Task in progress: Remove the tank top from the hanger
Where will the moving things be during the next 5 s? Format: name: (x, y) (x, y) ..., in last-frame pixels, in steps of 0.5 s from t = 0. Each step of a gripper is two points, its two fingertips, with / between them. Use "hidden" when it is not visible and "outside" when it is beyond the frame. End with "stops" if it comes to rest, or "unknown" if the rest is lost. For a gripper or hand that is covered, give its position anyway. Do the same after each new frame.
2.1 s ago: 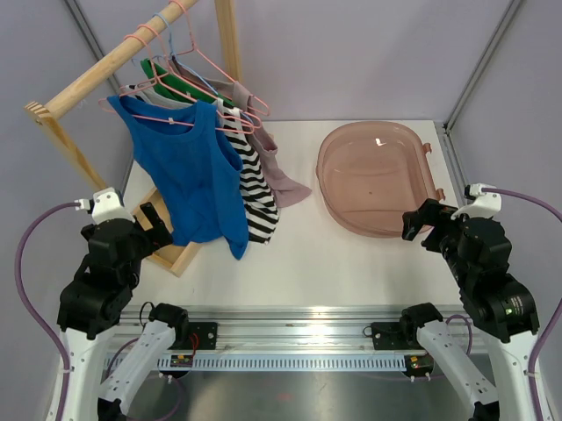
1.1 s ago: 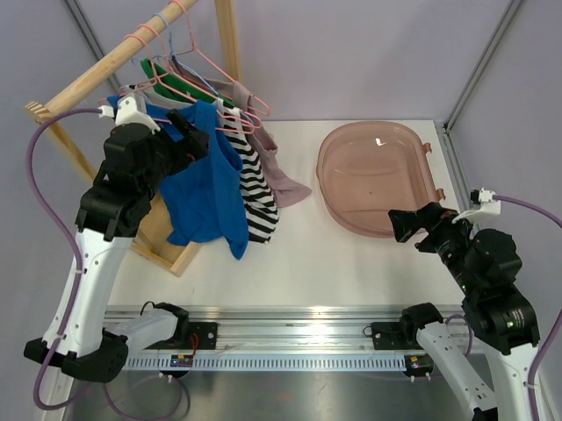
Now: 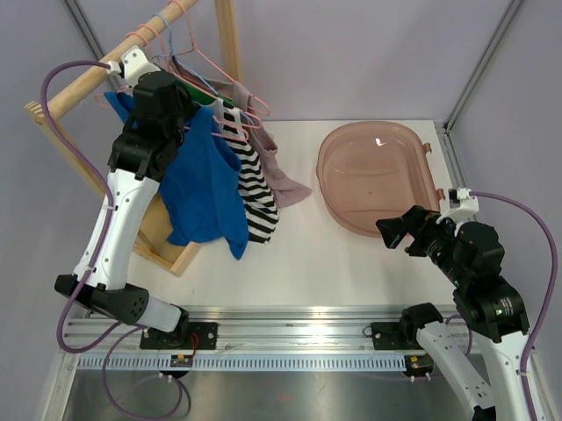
blue tank top: (191, 174) (198, 184) (193, 177) (197, 203) (210, 230) (219, 243) (223, 238) (227, 235) (240, 230) (258, 240) (275, 258)
pink hanger: (167, 104) (174, 110) (163, 110) (161, 155) (195, 222) (234, 258) (239, 250) (240, 247) (242, 234) (252, 172) (230, 155)
robot's left gripper: (180, 97)/(185, 94) (172, 98)/(172, 98) (165, 99)/(165, 99) (166, 146)/(166, 146) (202, 229)/(202, 229) (238, 261)/(238, 261) (241, 254)/(241, 254) (239, 254)/(239, 254) (235, 247)/(235, 247) (230, 193)/(230, 193) (243, 145)/(243, 145)
robot's right gripper: (378, 221)/(406, 224) (378, 221)/(406, 224) (378, 221)/(406, 224) (378, 220)/(406, 223) (348, 215)/(367, 212) (286, 246)/(303, 238) (271, 228)/(286, 223) (285, 209)/(285, 209) (321, 174)/(321, 174) (339, 163)/(339, 163) (315, 194)/(315, 194)

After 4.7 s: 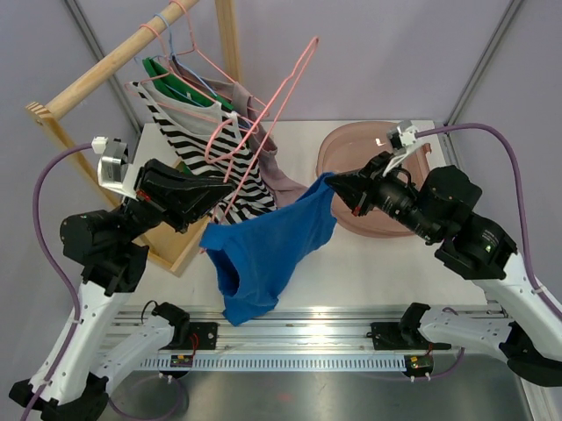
blue tank top: (266, 248) (281, 265) (292, 279) (292, 279) (292, 279) (292, 279) (292, 279) (292, 279) (293, 277) (310, 240) (363, 163)
pink hanger: (256, 145) (213, 162) (176, 194) (152, 197) (136, 161) (111, 128) (129, 135) (131, 132) stops
robot's left gripper: (234, 181)/(234, 181) (227, 150)/(227, 150) (177, 221)/(177, 221) (157, 216)/(157, 216) (143, 156)/(143, 156) (123, 124)/(123, 124) (140, 135)/(141, 133) (120, 172)/(141, 149) (128, 222)/(160, 212) (147, 234)/(180, 235) (175, 224)/(200, 227)
robot's right gripper: (328, 176)/(328, 176) (309, 201)/(309, 201) (278, 249)/(301, 237) (282, 233)/(309, 224) (288, 232)/(316, 222) (290, 233)/(317, 224) (285, 244)/(311, 232) (278, 279)/(303, 262) (286, 275)/(291, 272) (306, 227)/(309, 225) (370, 154)/(374, 154)

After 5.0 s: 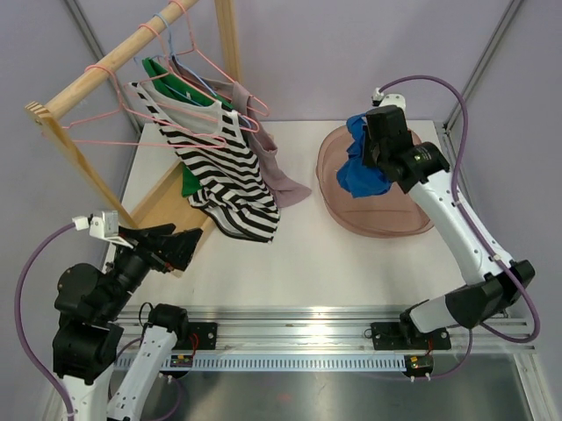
blue tank top: (364, 162) (371, 187) stops
black and white striped tank top: (218, 168) (218, 168) (218, 168) (218, 168) (217, 168) (219, 176) (219, 180) (213, 183) (216, 193) (228, 216) (236, 232)
pink hanger: (130, 128) (128, 135) (130, 130) (130, 135) (130, 132) (132, 133) (135, 136) stops
pink hanger: (184, 91) (184, 91) (184, 91) (184, 91) (182, 91) (176, 90) (177, 88) (170, 106) (186, 154) (225, 213) (243, 241)
robot's left gripper: (175, 224)/(200, 227) (172, 171)/(197, 172) (152, 112)/(180, 98) (185, 101)/(206, 88) (192, 98)/(204, 90) (188, 100)/(188, 100) (180, 89)/(180, 89) (168, 114)/(168, 114) (186, 156)/(186, 156) (225, 234)/(225, 234) (238, 257)/(238, 257)
robot's right gripper: (370, 154)/(374, 154) (363, 152)/(396, 154) (354, 177)/(385, 182) (350, 193)/(378, 198) (346, 197)/(373, 201) (345, 197)/(372, 201) (345, 198)/(371, 202) (342, 199)/(368, 203) (336, 199)/(359, 200) (321, 210)/(335, 206) (285, 217)/(299, 210)

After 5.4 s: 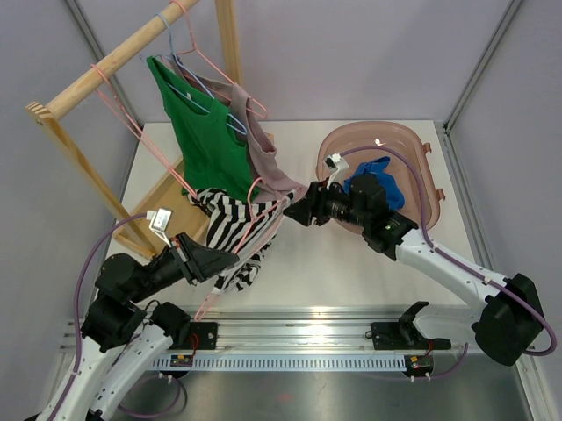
black and white striped tank top: (239, 232) (241, 228) (244, 222) (254, 220) (296, 250) (325, 277) (327, 283) stops
pink hanger: (247, 240) (248, 239) (252, 229) (263, 166) (254, 109) (220, 113) (192, 137) (186, 139) (168, 133) (152, 111) (151, 112)
robot's left gripper: (238, 255)/(238, 255) (239, 256)/(239, 256) (240, 248)/(240, 248) (241, 200)/(241, 200) (261, 154)/(261, 154) (214, 150)/(214, 150) (203, 157)/(203, 157) (205, 151)/(205, 151) (173, 155)/(173, 155) (165, 114)/(165, 114) (154, 118)/(154, 118)
robot's right gripper: (285, 211)/(295, 207) (303, 194)/(303, 194) (312, 186)/(312, 186) (311, 191)/(311, 191) (325, 191)/(325, 191) (302, 223)/(302, 223) (293, 254)/(318, 248) (299, 249)/(326, 243) stops

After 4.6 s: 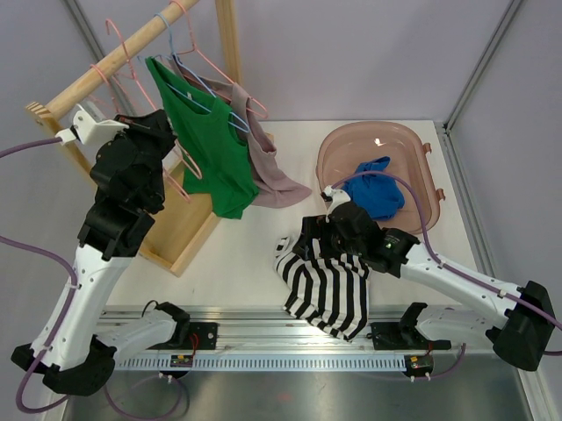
black and white striped tank top: (326, 283) (326, 283) (326, 283) (326, 283) (318, 271) (338, 197) (373, 174) (378, 180) stops
pink hanger: (136, 137) (135, 134) (121, 136) (134, 136) (134, 130) (127, 129) (131, 131) (136, 129) (137, 133) (134, 137) (130, 140)
pink hanger: (148, 103) (152, 115) (158, 118) (153, 121) (154, 113) (151, 111) (153, 105) (155, 111) (158, 115) (156, 117) (154, 119)
robot's left gripper: (160, 111)/(160, 111) (161, 123)/(161, 123) (157, 146)/(168, 119) (171, 164)/(193, 151) (143, 212)/(170, 226) (166, 215)/(191, 231) (157, 190)/(182, 201) (159, 133)/(188, 127) (170, 86)/(200, 69) (186, 87)/(212, 73) (187, 83)/(192, 80)
robot's right gripper: (294, 249)/(321, 244) (296, 250)/(322, 245) (303, 254)/(332, 247) (308, 276)/(336, 269) (313, 265)/(313, 265) (335, 184)/(336, 184) (385, 140)/(388, 141) (362, 152)/(395, 157) (351, 187)/(378, 190) (356, 207)/(381, 205) (355, 215)/(379, 212)

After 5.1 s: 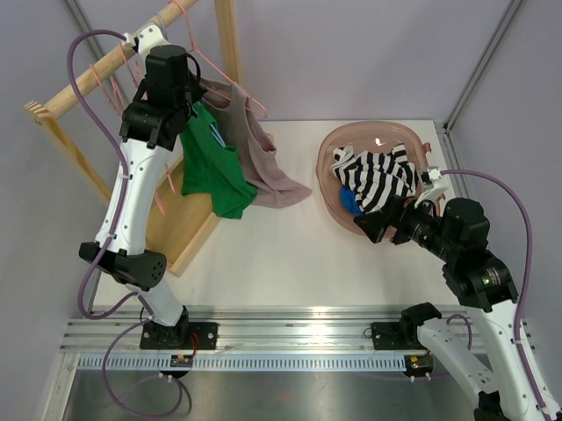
green tank top: (209, 153) (209, 154) (206, 151) (219, 180) (237, 215) (253, 239) (261, 244) (266, 242) (268, 243) (280, 252) (285, 265)
light blue hanger: (186, 88) (183, 87) (183, 81) (205, 146) (246, 214) (287, 252) (293, 256) (289, 248) (285, 223) (280, 152) (270, 137)
robot's left gripper: (188, 83)/(190, 82) (186, 84)/(186, 84) (185, 72)/(185, 72) (207, 135)/(207, 135) (259, 225)/(259, 225) (300, 262)/(300, 262) (311, 262)/(311, 262) (293, 260)/(293, 260) (290, 244)/(290, 244) (317, 179)/(317, 179) (285, 165)/(285, 165)
robot's right gripper: (356, 217)/(380, 213) (355, 220)/(378, 215) (354, 221)/(377, 215) (350, 222)/(372, 215) (331, 213)/(345, 212) (305, 220)/(322, 218) (317, 218)/(317, 217) (340, 196)/(340, 196) (329, 206)/(329, 206) (326, 223)/(326, 223) (317, 227)/(317, 227)

